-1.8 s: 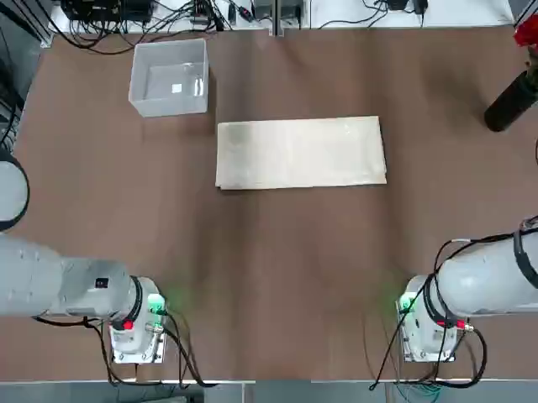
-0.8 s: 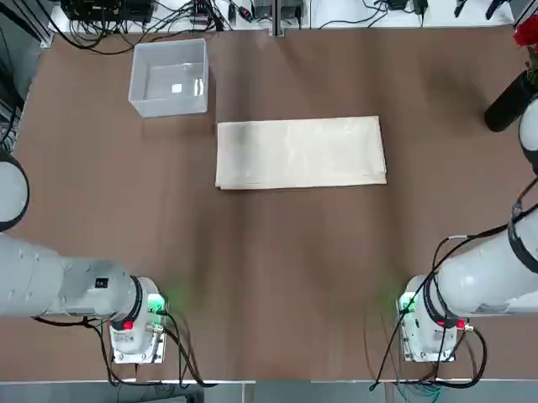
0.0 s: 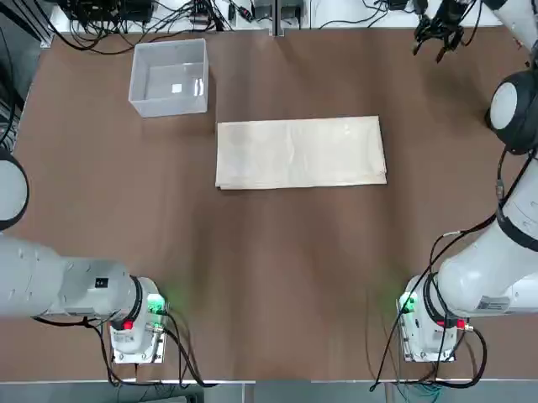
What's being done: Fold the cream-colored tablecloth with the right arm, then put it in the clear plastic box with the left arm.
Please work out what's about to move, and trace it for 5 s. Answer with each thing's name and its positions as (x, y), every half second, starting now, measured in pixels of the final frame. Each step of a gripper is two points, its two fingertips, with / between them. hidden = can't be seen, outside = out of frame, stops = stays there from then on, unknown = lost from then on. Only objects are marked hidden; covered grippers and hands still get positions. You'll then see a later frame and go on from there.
right gripper: (414, 54)/(438, 61) (395, 86)/(417, 93) (388, 110)/(408, 116) (382, 126)/(403, 131) (376, 137)/(396, 141) (371, 145)/(391, 147) (367, 147)/(387, 149) (369, 147)/(381, 148) (372, 147)/(376, 147) (372, 140)/(375, 140) (371, 134)/(374, 134)

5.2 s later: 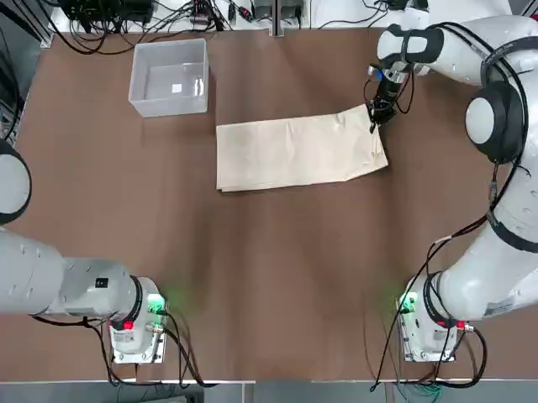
cream-colored tablecloth: (301, 151) (296, 151) (291, 151) (286, 150) (284, 149) (282, 148) (278, 147) (271, 147) (270, 149) (267, 150) (265, 151)
right gripper: (371, 132)/(374, 132) (360, 123)/(363, 124) (349, 115)/(352, 116) (338, 107)/(341, 107) (329, 103)/(333, 104) (321, 99)/(324, 100) (311, 95)/(315, 96) (299, 94)/(303, 94) (287, 107)/(290, 107) (273, 114)/(276, 115) (267, 116)/(270, 117)

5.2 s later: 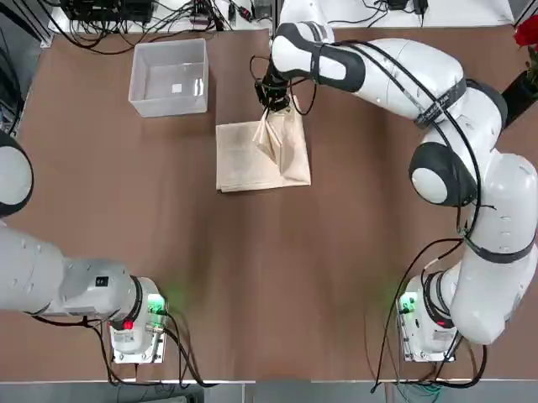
right gripper: (265, 117)/(268, 118) (258, 128)/(261, 128) (255, 134)/(259, 134) (252, 138)/(256, 139) (248, 137)/(252, 138) (245, 140)/(248, 141) (241, 143)/(244, 144) (238, 145)/(242, 146) (236, 142)/(242, 144) (234, 135)/(242, 139) (234, 127)/(243, 132)

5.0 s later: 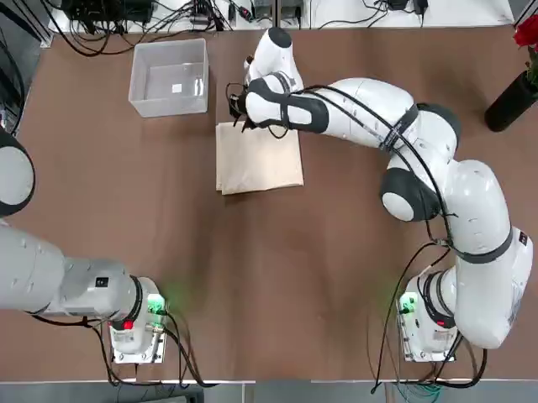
cream-colored tablecloth: (259, 155) (259, 155) (259, 155) (259, 155) (259, 155) (259, 155) (259, 155) (259, 156) (260, 156) (236, 164) (213, 166)
left gripper: (95, 37)/(124, 34) (108, 49)/(134, 46) (145, 83)/(169, 80) (176, 114)/(198, 110) (196, 138)/(217, 133) (207, 148)/(226, 143) (210, 149)/(229, 144) (214, 147)/(227, 143) (219, 145)/(225, 142) (202, 137)/(205, 136) (200, 126)/(203, 124)
right gripper: (234, 127)/(243, 132) (255, 110)/(262, 114) (281, 90)/(288, 94) (310, 69)/(317, 72) (345, 48)/(352, 52) (377, 37)/(385, 40) (402, 31)/(410, 33) (426, 20)/(435, 22) (449, 8)/(461, 10) (461, 3)/(478, 6) outside

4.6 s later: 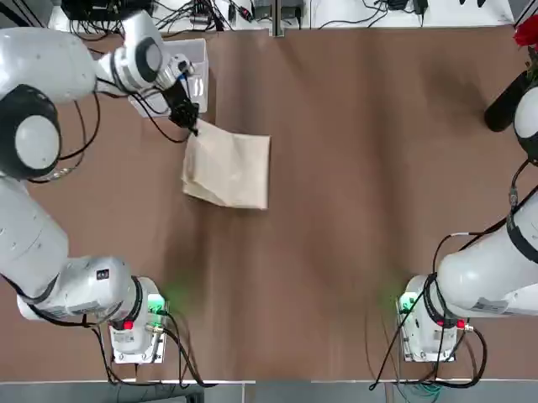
cream-colored tablecloth: (226, 167) (210, 165) (219, 173) (219, 158) (220, 151) (224, 157) (229, 162) (235, 169) (238, 173) stops
left gripper: (194, 135)/(198, 133) (202, 123)/(204, 122) (217, 133)/(220, 131) (212, 116)/(216, 115) (214, 113)/(218, 111) (227, 127)/(230, 126) (239, 142)/(242, 141) (252, 165)/(256, 164) (252, 166)/(271, 165) (246, 142)/(272, 139) (208, 82)/(235, 77)
right gripper: (461, 3)/(480, 7) outside outside outside outside outside (467, 1)/(499, 3) (465, 3)/(498, 4) (460, 8)/(493, 8) (454, 11)/(486, 9) (455, 15)/(486, 12)

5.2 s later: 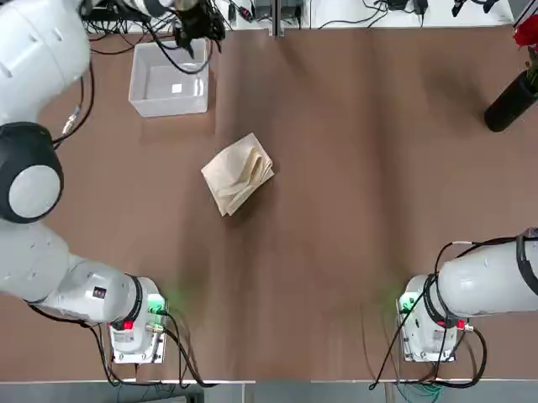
left gripper: (192, 58)/(220, 52) (147, 34)/(177, 30) (104, 33)/(136, 28) (116, 39)/(141, 35) (159, 75)/(177, 78) (192, 103)/(205, 111) (208, 121)/(221, 128) (217, 130)/(229, 136) (223, 139)/(233, 146) (228, 147)/(237, 152) (235, 150)/(240, 157)
right gripper: (455, 16)/(486, 13) (460, 16)/(492, 13) (458, 18)/(490, 15) (461, 18)/(493, 15) (461, 18)/(493, 15) (461, 18)/(493, 15) (461, 18)/(493, 15) (461, 18)/(493, 15) (461, 17)/(493, 15) (461, 16)/(493, 14) (464, 10)/(497, 8)

